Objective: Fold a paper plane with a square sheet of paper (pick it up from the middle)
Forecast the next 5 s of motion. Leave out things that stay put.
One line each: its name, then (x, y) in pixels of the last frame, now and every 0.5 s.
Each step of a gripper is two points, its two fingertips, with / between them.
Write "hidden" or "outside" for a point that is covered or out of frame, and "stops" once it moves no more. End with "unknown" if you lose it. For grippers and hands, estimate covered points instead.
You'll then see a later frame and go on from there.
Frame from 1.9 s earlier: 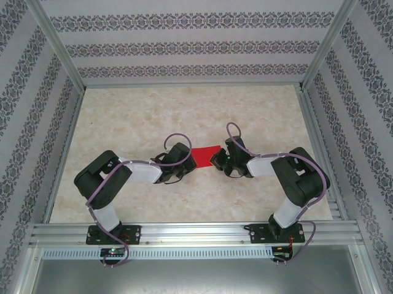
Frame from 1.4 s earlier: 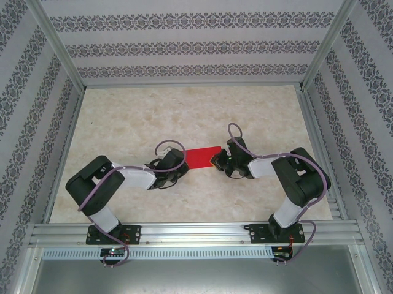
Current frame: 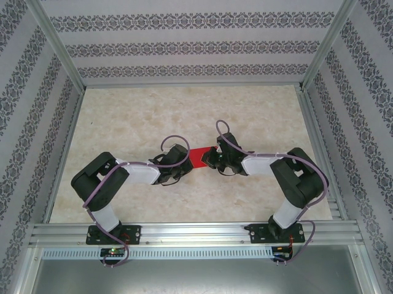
robot's left gripper: (189, 166)/(190, 166) (188, 167)/(188, 167) (188, 164)/(191, 162) (157, 144)/(171, 136) (134, 149)/(153, 138) (130, 149)/(149, 138) (141, 152)/(159, 142) (148, 154)/(165, 145) (167, 168)/(178, 160) (174, 171)/(184, 164) (177, 174)/(187, 166)
robot's right gripper: (202, 160)/(202, 160) (211, 163)/(211, 163) (232, 154)/(232, 154) (198, 151)/(203, 152) (179, 154)/(184, 154) (187, 175)/(191, 175) (213, 157)/(219, 159) (202, 148)/(208, 150) (197, 145)/(203, 146) (196, 153)/(202, 155) (198, 154)/(204, 156)

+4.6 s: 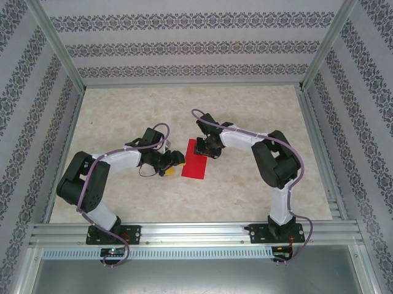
robot's left gripper: (174, 171)/(185, 164) (178, 175)/(188, 167) (180, 176)/(189, 169) (182, 176)/(190, 170) (185, 173)/(192, 168) (192, 166)/(198, 162) (195, 165)/(198, 163) (195, 165)/(197, 164) (195, 165)/(196, 164) (197, 162)/(198, 161) (200, 160)/(201, 160)
robot's right gripper: (197, 154)/(203, 155) (198, 154)/(204, 156) (198, 154)/(204, 156) (198, 154)/(204, 156) (198, 154)/(204, 156) (199, 154)/(203, 156) (203, 153)/(207, 156) (198, 158)/(202, 160) (199, 161)/(199, 161) (202, 162)/(202, 162) (203, 161)/(203, 161)

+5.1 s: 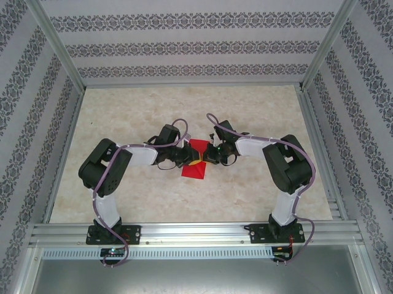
robot's left gripper: (200, 161)/(201, 160) (200, 163)/(201, 162) (199, 164)/(200, 164) (197, 166)/(198, 166) stops
robot's right gripper: (203, 161)/(203, 161) (204, 160)/(204, 160) (204, 160)/(204, 161) (203, 160)/(203, 160) (203, 161)/(203, 161) (203, 160)/(205, 161) (203, 160)/(204, 161) (199, 171)/(200, 171) (200, 173)/(200, 174) (199, 175)/(199, 175) (200, 177)/(201, 177)

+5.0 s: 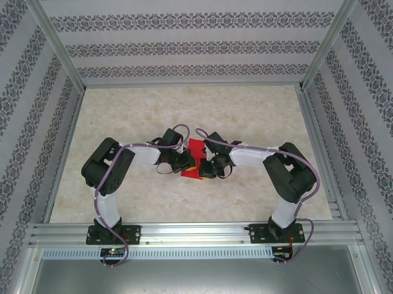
robot's left gripper: (195, 168)/(195, 167) (195, 168)/(195, 167) (195, 168)/(195, 167) (195, 167)/(195, 167) (192, 164)/(193, 164) (184, 152)/(184, 151) (184, 147)/(185, 147) (190, 160)/(190, 160) stops
robot's right gripper: (200, 177)/(200, 177) (201, 178)/(201, 178) (200, 175)/(200, 175) (201, 177)/(201, 177) (201, 177)/(201, 177) (201, 177)/(201, 177) (196, 165)/(196, 165) (194, 164)/(194, 164) (193, 166)/(193, 166) (194, 170)/(195, 170) (199, 175)/(199, 175)

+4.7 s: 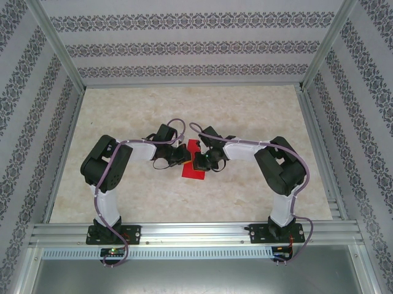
robot's left gripper: (191, 160)/(191, 160) (190, 160)/(191, 160) (190, 161)/(191, 160) (190, 161)/(191, 160) (190, 160)/(191, 160) (190, 160)/(191, 160) (185, 155)/(188, 154) (176, 150)/(187, 146) (176, 160)/(187, 153) (181, 160)/(190, 153) (185, 161)/(192, 155)
robot's right gripper: (195, 170)/(195, 170) (202, 178)/(202, 178) (194, 166)/(194, 166) (198, 173)/(198, 173) (204, 173)/(204, 173) (199, 170)/(199, 170) (199, 171)/(199, 171) (197, 152)/(203, 153) (200, 152)/(208, 154) (198, 157)/(204, 158) (203, 161)/(203, 161)

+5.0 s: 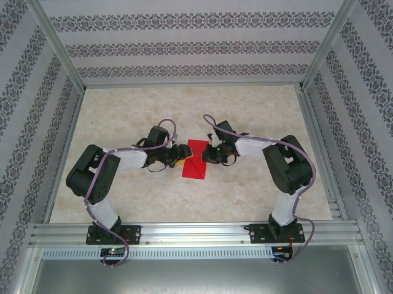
red folded paper: (195, 159) (196, 158) (196, 159) (180, 146) (164, 134) (160, 134) (171, 144) (181, 150) (182, 151) (182, 151) (182, 154)
robot's left gripper: (184, 161)/(192, 155) (189, 164)/(195, 160) (192, 162)/(194, 161) (193, 157)/(194, 157) (175, 133)/(175, 133) (162, 138)/(163, 138) (179, 153)/(180, 154) (190, 147)/(205, 154) (150, 142)/(172, 139) (132, 150)/(152, 141) (136, 151)/(154, 140)
robot's right gripper: (203, 161)/(203, 161) (203, 159)/(204, 160) (204, 156)/(209, 158) (216, 141)/(231, 148) (232, 131)/(250, 140) (237, 137)/(254, 148) (246, 140)/(263, 151) (243, 138)/(260, 150) (198, 140)/(211, 144) (163, 146)/(174, 148) (164, 159)/(174, 160)

